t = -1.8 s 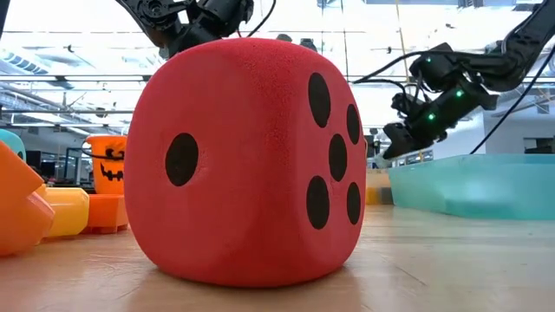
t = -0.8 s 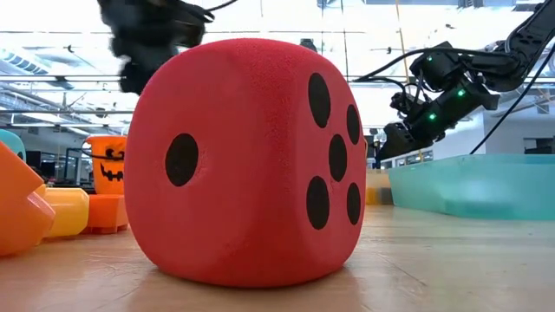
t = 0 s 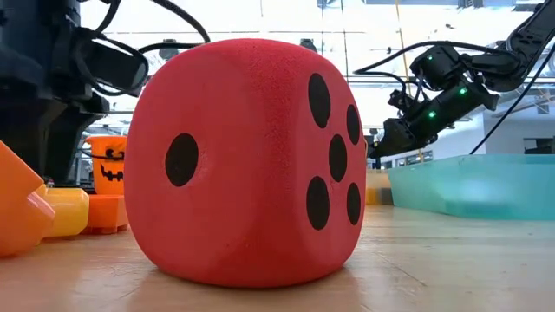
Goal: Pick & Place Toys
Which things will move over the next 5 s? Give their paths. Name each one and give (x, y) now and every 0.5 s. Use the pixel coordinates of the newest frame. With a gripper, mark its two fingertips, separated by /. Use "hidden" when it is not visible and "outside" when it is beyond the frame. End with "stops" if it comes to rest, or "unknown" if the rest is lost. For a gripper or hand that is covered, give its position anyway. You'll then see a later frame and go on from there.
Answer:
robot's left gripper: (59, 161)/(30, 164) (32, 202)/outside (58, 200)/(41, 201) (217, 139)/(217, 135) (310, 71)/(315, 65) (327, 62)/(333, 55) (328, 61)/(333, 53) (327, 67)/(332, 59) (325, 72)/(333, 58) (322, 79)/(335, 57) (321, 84)/(334, 61)
robot's right gripper: (374, 155)/(386, 154) (374, 156)/(387, 154) (372, 153)/(385, 151) (360, 142)/(370, 140) (344, 84)/(339, 95) (348, 46)/(336, 62) (320, 63)/(311, 80) (318, 62)/(312, 72) (319, 75)/(316, 80) (361, 147)/(365, 148) (365, 151)/(375, 154)

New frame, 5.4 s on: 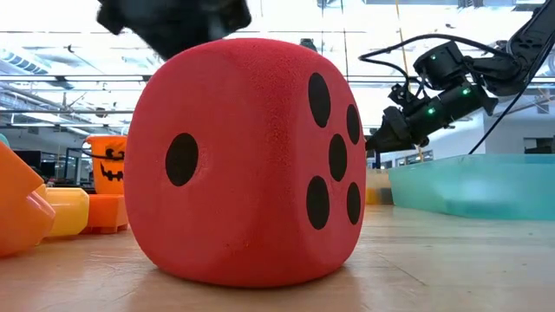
orange toy block: (7, 201) (7, 201) (7, 201) (86, 208) (131, 210) (140, 209) stops
yellow toy block: (43, 211) (43, 211) (43, 211) (36, 208) (35, 206) (36, 206) (24, 206) stops
red-orange toy brick: (105, 213) (105, 213) (105, 213) hidden (104, 207) (104, 207) (103, 206) (114, 205) hidden hidden hidden
robot's left gripper: (272, 91)/(263, 64) (97, 115)/(43, 52) outside outside (143, 152)/(143, 151) (136, 156)/(133, 150) (127, 180)/(105, 183) (151, 186)/(133, 187) (170, 177)/(165, 180) (266, 117)/(272, 115) (320, 84)/(327, 77)
robot's right gripper: (366, 148)/(376, 151) (363, 145)/(372, 148) (360, 141)/(369, 146) (355, 134)/(363, 140) (355, 134)/(363, 139) (355, 134)/(363, 139) (355, 135)/(363, 139) (356, 136)/(363, 140) (355, 134)/(363, 139) (347, 107)/(345, 115) (334, 76)/(329, 90)

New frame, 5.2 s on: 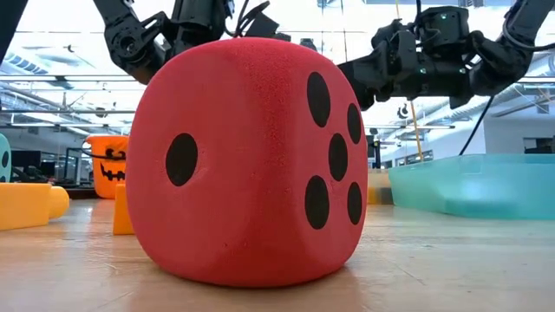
yellow toy block: (24, 206) (24, 206) (24, 206) (24, 206) (24, 206) (24, 206) (24, 206) (24, 206) (26, 206) (42, 205) (77, 202)
robot's left gripper: (323, 80)/(330, 74) (322, 73)/(330, 67) (326, 76)/(332, 68) (325, 81)/(331, 74) (314, 98)/(331, 84) (314, 98)/(330, 84) (314, 97)/(330, 83) (275, 88)/(274, 59) (16, 155)/(22, 108) (122, 159)/(141, 141) (107, 145)/(134, 138)
robot's right gripper: (328, 72)/(322, 86) (343, 64)/(330, 85) (319, 59)/(310, 73) (314, 72)/(311, 77) (341, 118)/(343, 120) (369, 152)/(375, 151) (352, 135)/(360, 138) (345, 131)/(352, 133) stops

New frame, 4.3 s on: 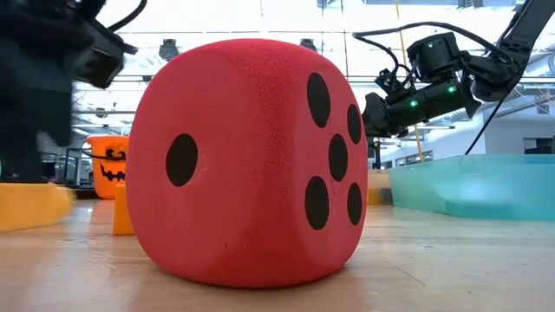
yellow toy block: (29, 206) (63, 203) (97, 200) (105, 199) (107, 198) hidden hidden hidden hidden hidden (322, 57)
robot's left gripper: (18, 169)/(48, 134) (140, 144)/(164, 130) (95, 168)/(118, 165) (105, 187)/(127, 185) (129, 192)/(138, 191) (279, 79)/(286, 71) (314, 72)/(319, 62) (323, 54)/(328, 44) (324, 54)/(329, 43) stops
robot's right gripper: (345, 132)/(351, 134) (346, 133)/(352, 135) (346, 134)/(352, 136) (346, 134)/(352, 136) (346, 134)/(352, 136) (337, 113)/(337, 117) (323, 62)/(321, 77) (308, 50)/(302, 66) (309, 51)/(304, 63) (319, 26)/(312, 39) (318, 46)/(314, 52)

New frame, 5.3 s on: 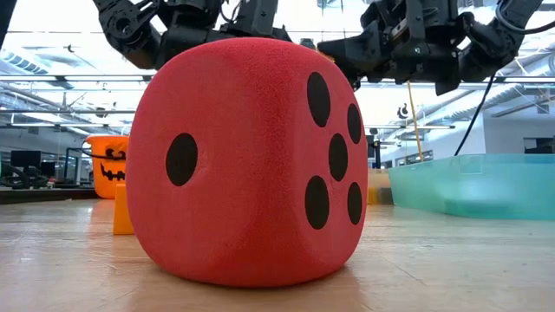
large red foam die: (246, 162) (246, 162) (246, 162) (246, 162) (246, 162) (264, 162) (290, 162) (290, 162) (313, 162) (336, 163) (336, 163)
orange toy block: (140, 209) (140, 209) (140, 209) (140, 209) (140, 209) (143, 209) (147, 209) hidden hidden (199, 203) (199, 203)
yellow toy block: (323, 63) hidden (388, 159) hidden hidden hidden hidden hidden hidden hidden hidden
robot's left gripper: (324, 59)/(329, 46) (315, 93)/(329, 77) (315, 94)/(329, 78) (314, 98)/(329, 78) (240, 136)/(233, 110) (187, 151)/(147, 141) (246, 174)/(231, 185) (247, 149)/(237, 147) (144, 178)/(125, 175) (321, 176)/(320, 179) (336, 154)/(338, 155)
robot's right gripper: (316, 51)/(314, 55) (328, 86)/(328, 88) (382, 151)/(385, 151) (371, 147)/(388, 149) (356, 118)/(372, 124) (356, 124)/(370, 129) (356, 124)/(370, 129) (355, 125)/(370, 130) (354, 122)/(369, 128) (351, 116)/(365, 123) (352, 118)/(365, 124)

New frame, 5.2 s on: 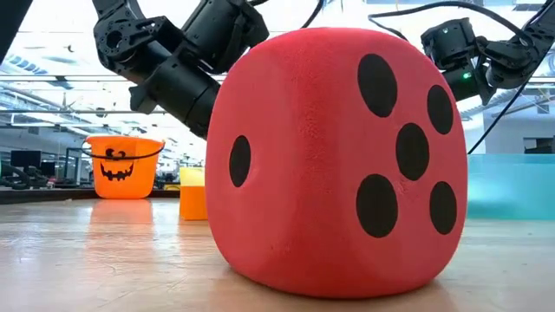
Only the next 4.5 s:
robot's left gripper: (327, 167)/(332, 167) (327, 168)/(339, 166) (356, 161)/(367, 156) (365, 171)/(372, 169) (327, 99)/(331, 94) (321, 90)/(326, 85) (324, 86)/(329, 79) (321, 89)/(329, 79) (289, 101)/(301, 85) (258, 134)/(265, 118)
robot's right gripper: (352, 118)/(365, 124) (352, 118)/(365, 124) (351, 117)/(365, 124) (352, 115)/(365, 122) (355, 96)/(348, 110) (347, 91)/(339, 102) (336, 92)/(330, 101) (334, 95)/(332, 98) (369, 146)/(371, 146) (374, 152)/(389, 148)

